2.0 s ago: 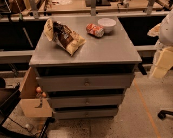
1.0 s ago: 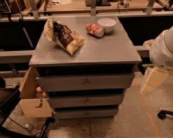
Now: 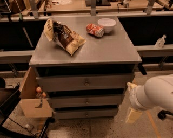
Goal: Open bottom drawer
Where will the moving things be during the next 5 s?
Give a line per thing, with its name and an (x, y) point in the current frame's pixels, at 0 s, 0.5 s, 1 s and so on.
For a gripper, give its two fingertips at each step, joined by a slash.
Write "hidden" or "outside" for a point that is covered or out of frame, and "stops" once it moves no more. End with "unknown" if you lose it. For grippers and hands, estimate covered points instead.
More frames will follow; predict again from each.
white robot gripper with yellow fingers: (128, 84)/(129, 122) (124, 89)/(125, 126) (121, 94)/(122, 129) (122, 102)/(121, 134) (124, 103)/(122, 133) (122, 104)/(120, 133) (121, 106)/(117, 133) (116, 109)/(114, 136) (110, 111)/(110, 137) (105, 111)/(106, 137) (101, 109)/(103, 133)

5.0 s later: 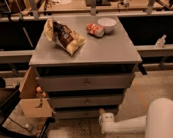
white robot gripper with yellow fingers: (101, 109)/(103, 133) (99, 107)/(101, 130) (100, 108)/(101, 125) (100, 110)/(100, 120) (100, 111)/(100, 118) (100, 111)/(100, 118) (100, 110)/(102, 131) (100, 107)/(102, 129) (100, 107)/(101, 126) (100, 107)/(101, 122) (100, 109)/(101, 117)

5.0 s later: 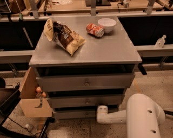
white robot gripper with yellow fingers: (100, 109)/(101, 117) (100, 110)/(101, 117) (100, 110)/(101, 117) (100, 110)/(101, 117) (100, 111)/(101, 118) (100, 112)/(101, 119) (101, 112)/(101, 120) (101, 112)/(101, 120) (101, 112)/(101, 120) (101, 112)/(101, 120) (101, 112)/(101, 122)

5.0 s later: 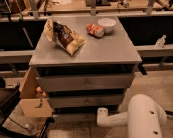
white robot gripper with yellow fingers: (101, 112)/(101, 122) (101, 111)/(101, 129) (101, 111)/(101, 125) (101, 113)/(101, 120) (101, 113)/(101, 120) (101, 113)/(101, 120) (101, 113)/(101, 120) (101, 113)/(101, 120) (101, 113)/(101, 120) (101, 112)/(101, 126) (101, 110)/(102, 132)

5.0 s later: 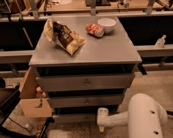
white robot gripper with yellow fingers: (101, 110)/(102, 132) (102, 108)/(103, 131) (103, 108)/(105, 132) (105, 108)/(106, 132) (106, 109)/(107, 132) (106, 110)/(106, 128) (106, 112)/(106, 121) stops

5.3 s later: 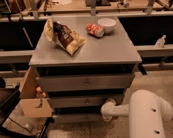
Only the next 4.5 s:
white robot gripper with yellow fingers: (106, 113)/(106, 120) (106, 113)/(106, 120) (106, 113)/(106, 120) (106, 113)/(106, 120) (106, 113)/(106, 120) (106, 112)/(106, 122) (106, 109)/(106, 132) (106, 110)/(106, 133) (106, 111)/(105, 136) (105, 116)/(104, 137)

